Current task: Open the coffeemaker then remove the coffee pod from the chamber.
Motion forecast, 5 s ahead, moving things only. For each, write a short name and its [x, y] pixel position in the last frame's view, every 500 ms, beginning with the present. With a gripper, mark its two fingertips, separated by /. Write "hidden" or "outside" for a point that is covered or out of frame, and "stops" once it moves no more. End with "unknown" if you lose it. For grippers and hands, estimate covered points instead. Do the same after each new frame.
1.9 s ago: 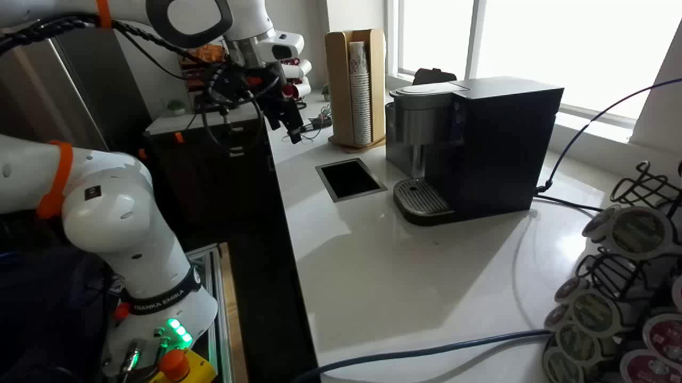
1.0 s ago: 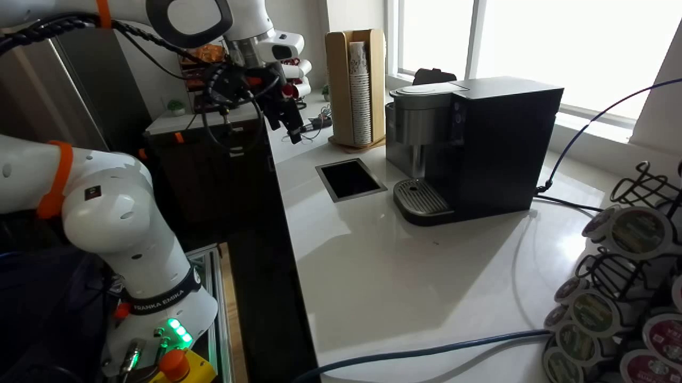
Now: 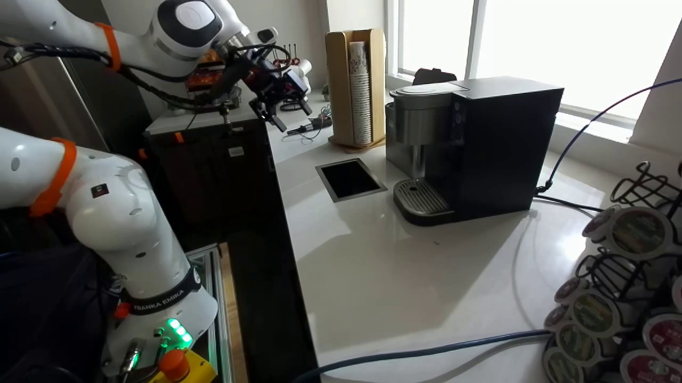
gripper: [312, 115]/[288, 131] [350, 99]/[327, 124] [350, 97]/[327, 122] [351, 95]/[329, 122] [372, 67]/[358, 102] [380, 73]/[365, 105] [387, 63]/[374, 99] [389, 62]/[377, 98] [397, 68]/[385, 102] [407, 66]/[394, 100] [407, 58]/[395, 93]

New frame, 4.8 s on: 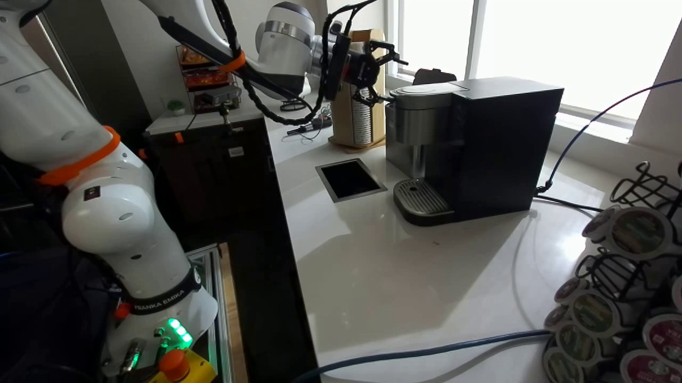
coffeemaker lid with silver handle: [427, 96] [428, 89] [434, 82] [442, 76] [451, 70] stops
gripper: [407, 64]/[395, 98] [411, 41]/[399, 79] [440, 10]/[426, 54] outside/[427, 38] [410, 42]/[393, 72] [392, 80]/[375, 90] [393, 81]/[375, 80] [394, 93]/[383, 86] [412, 93]/[403, 83] [408, 85]/[402, 73] [417, 91]/[409, 81]

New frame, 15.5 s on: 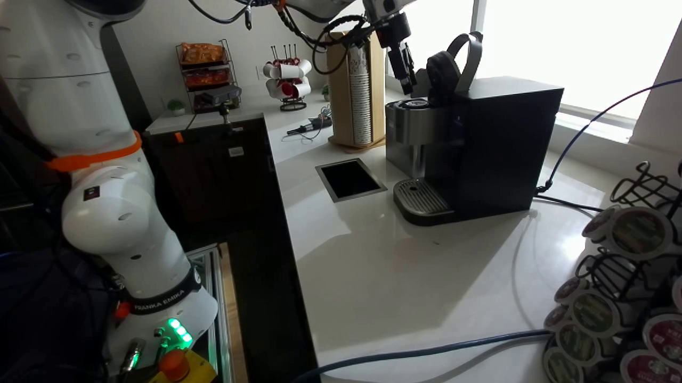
gripper: [411, 93]/[415, 86] [405, 97]/[409, 89] [407, 106]/[411, 97] [416, 103]/[419, 95] [418, 104]/[420, 98] [417, 104]/[420, 98] [417, 104]/[418, 98] [414, 107]/[416, 100] [415, 109]/[417, 103] [415, 108]/[417, 102] [419, 98]/[419, 91]

